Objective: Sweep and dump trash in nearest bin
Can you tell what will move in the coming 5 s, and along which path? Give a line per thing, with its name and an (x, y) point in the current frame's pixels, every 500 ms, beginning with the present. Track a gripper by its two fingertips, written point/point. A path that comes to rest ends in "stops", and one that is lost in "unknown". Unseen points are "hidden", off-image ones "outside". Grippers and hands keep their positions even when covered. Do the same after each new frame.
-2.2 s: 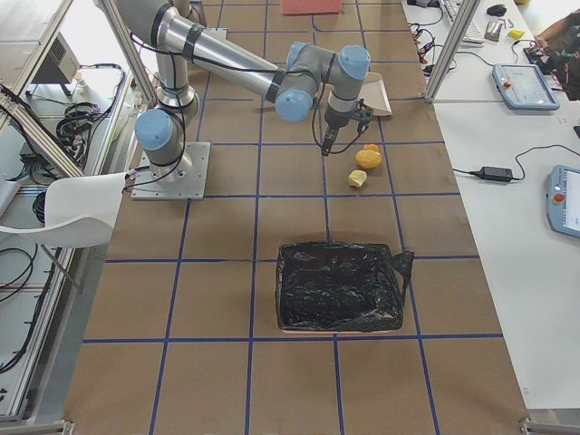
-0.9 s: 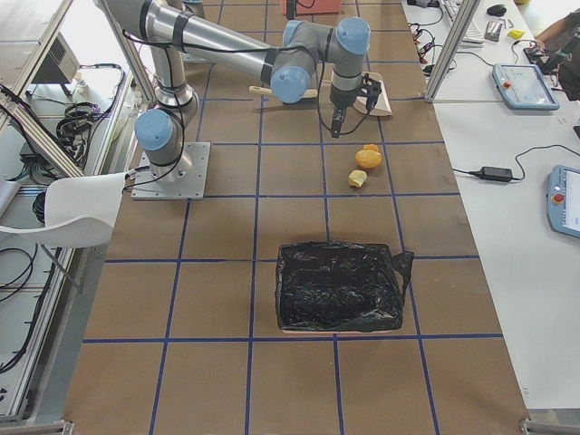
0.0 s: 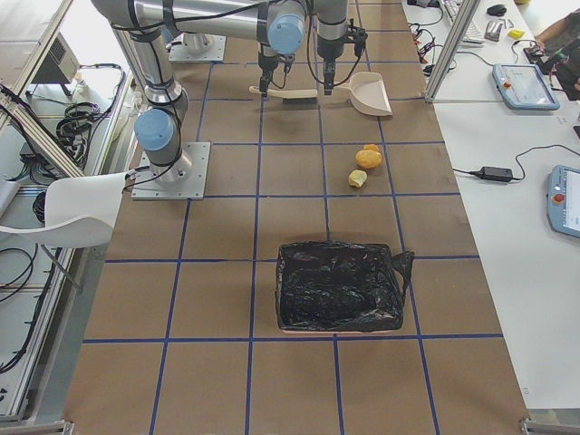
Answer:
beige dustpan: (365, 93) (365, 93) (365, 93) (365, 93) (365, 93) (365, 93) (365, 91) (365, 90) (364, 95) (362, 102) (359, 116)
hand brush with black bristles: (287, 93) (287, 93) (287, 92) (286, 89) (281, 77) (285, 58) (293, 36) (302, 14) hidden hidden hidden
robot's left gripper: (271, 83)/(266, 97) (269, 87)/(264, 100) (266, 93)/(264, 98) (266, 88)/(265, 91) (259, 75)/(258, 78) (254, 52)/(253, 55) (262, 31)/(262, 34) (274, 13)/(274, 16) (297, 1)/(297, 4) outside outside
robot's right gripper: (328, 75)/(328, 95) (325, 80)/(324, 99) (331, 76)/(332, 95) (340, 67)/(344, 85) (341, 69)/(346, 86) (337, 71)/(342, 86) (334, 76)/(338, 91) (334, 83)/(336, 90) (335, 83)/(336, 89) (337, 81)/(339, 87) (333, 96)/(337, 103)

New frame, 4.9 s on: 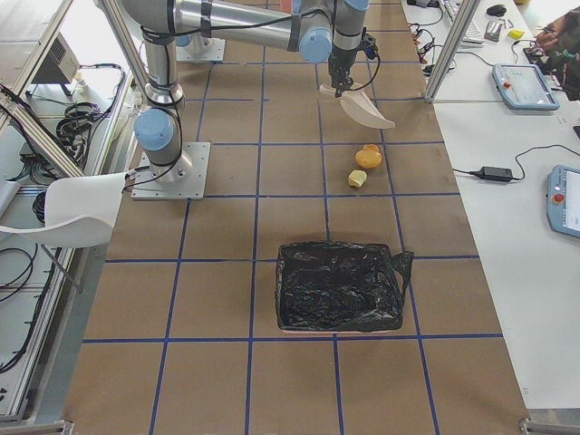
beige dustpan: (361, 107) (355, 142) (349, 175) (341, 189) (336, 201) (337, 204) (339, 205) (341, 202) (342, 200) stops
hand brush with black bristles: hidden hidden (335, 0) (335, 0) (336, 2) (338, 12) (341, 32) (346, 69) (350, 92) (354, 115) (356, 134)
robot's left gripper: outside outside outside outside outside outside (315, 30)/(316, 32) (321, 74)/(322, 77) (326, 108)/(327, 111) (331, 128)/(333, 132) (333, 133)/(334, 136)
robot's right gripper: (334, 90)/(338, 96) (329, 121)/(336, 127) (319, 164)/(328, 170) (313, 186)/(323, 191) (318, 206)/(328, 211) (325, 216)/(335, 220) (325, 218)/(335, 222) (329, 216)/(339, 219) (331, 214)/(340, 217) stops

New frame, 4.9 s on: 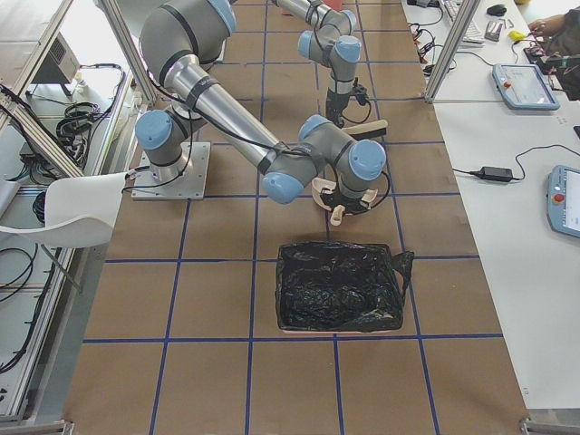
hand brush with black bristles: (356, 132) (355, 138) (355, 143) hidden hidden hidden hidden hidden (315, 159) (318, 152) (322, 141)
robot's left gripper: (332, 133)/(333, 136) (334, 136)/(336, 139) (334, 139)/(334, 143) (324, 147)/(323, 150) (316, 154)/(314, 157) (309, 159)/(306, 162) (302, 158)/(299, 161) (296, 157)/(294, 160) (297, 153)/(294, 156) (300, 146)/(298, 149) (298, 133)/(296, 135)

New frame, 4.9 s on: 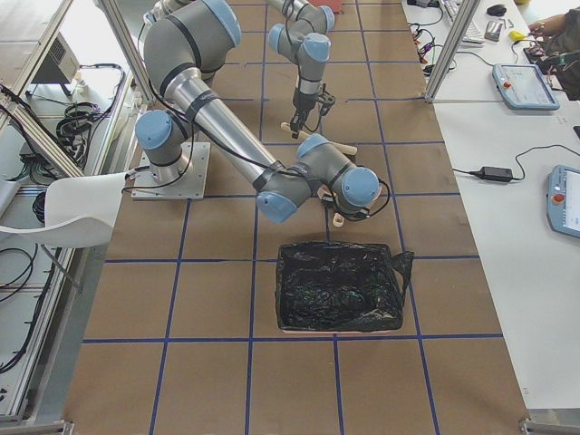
hand brush with black bristles: (322, 143) (323, 136) (328, 139) (328, 149) (326, 160) hidden hidden hidden hidden (327, 130) (309, 107)
robot's left gripper: (299, 135)/(297, 137) (299, 129)/(297, 132) (306, 132)/(307, 136) (300, 156)/(301, 159) (302, 160)/(302, 164) (306, 161)/(304, 164) (309, 164)/(305, 166) (310, 161)/(306, 164) (309, 149)/(305, 151) (304, 114)/(301, 117) (287, 86)/(285, 89)

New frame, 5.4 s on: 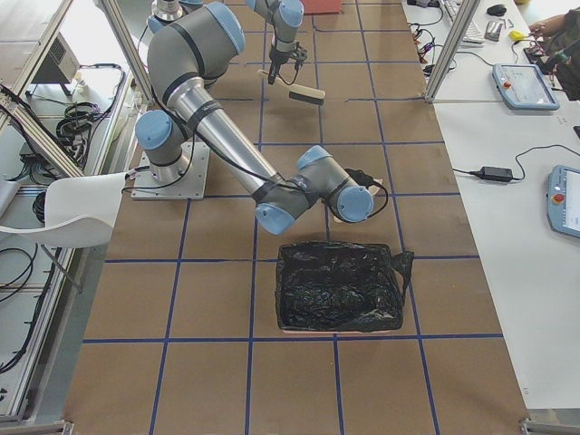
beige dustpan: (349, 189) (349, 188) (349, 187) (349, 185) (349, 183) (349, 181) (349, 179) (347, 178) (343, 178) (338, 182) (323, 189)
orange oval bun: hidden hidden hidden hidden hidden hidden (335, 164) (334, 163) (331, 165) (326, 170) (311, 176)
pale yellow food chunk: hidden hidden hidden hidden hidden hidden hidden hidden hidden (333, 188) (319, 195)
small yellow bread piece: hidden hidden hidden hidden hidden hidden (359, 166) (357, 165) (354, 168) (350, 175) (337, 184)
robot's left gripper: (274, 80)/(273, 84) (268, 78)/(268, 82) (265, 78)/(265, 82) (264, 81)/(264, 85) (268, 87)/(268, 90) (267, 89)/(267, 92) (267, 88)/(267, 93) (270, 82)/(269, 94) (278, 75)/(277, 87) (291, 53)/(289, 67) (306, 27)/(304, 41)
robot's right gripper: (337, 205)/(346, 208) (339, 201)/(348, 204) (341, 199)/(350, 202) (342, 194)/(351, 197) (341, 188)/(351, 192) (341, 185)/(350, 188) (338, 186)/(347, 190) (337, 185)/(346, 188) (330, 190)/(340, 194) (321, 197)/(331, 202) (297, 199)/(307, 204)

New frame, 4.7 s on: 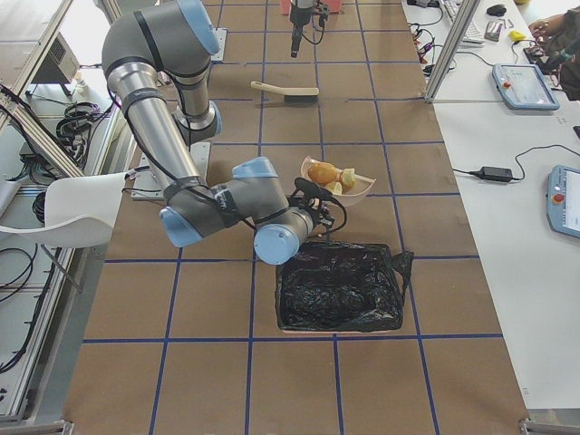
beige dustpan: (336, 184) (312, 193) (288, 202) (274, 216) (261, 230) (258, 248) (259, 268) (261, 289) (272, 291) (279, 293) (278, 292)
orange oval bun: (324, 173) (300, 179) (277, 185) (264, 196) (254, 209) (254, 225) (257, 244) (261, 262) (275, 261) (283, 260) (282, 259)
pale yellow food chunk: (333, 188) (308, 200) (283, 211) (266, 226) (251, 241) (246, 259) (246, 280) (246, 300) (257, 301) (271, 301) (289, 298)
small yellow bread piece: (348, 178) (327, 189) (307, 199) (294, 215) (282, 230) (279, 251) (281, 273) (283, 295) (294, 298) (302, 297) (303, 288)
robot's left gripper: (298, 42)/(296, 57) (316, 12)/(313, 24) outside/(312, 3) outside stops
robot's right gripper: (312, 199)/(322, 204) (280, 203)/(290, 209) (246, 220)/(256, 227) (218, 232)/(226, 241) (202, 243)/(209, 253) (196, 265)/(202, 276) (194, 288)/(198, 300) (197, 295)/(200, 309) (210, 291)/(214, 304) (220, 296)/(223, 310) (230, 297)/(234, 311)

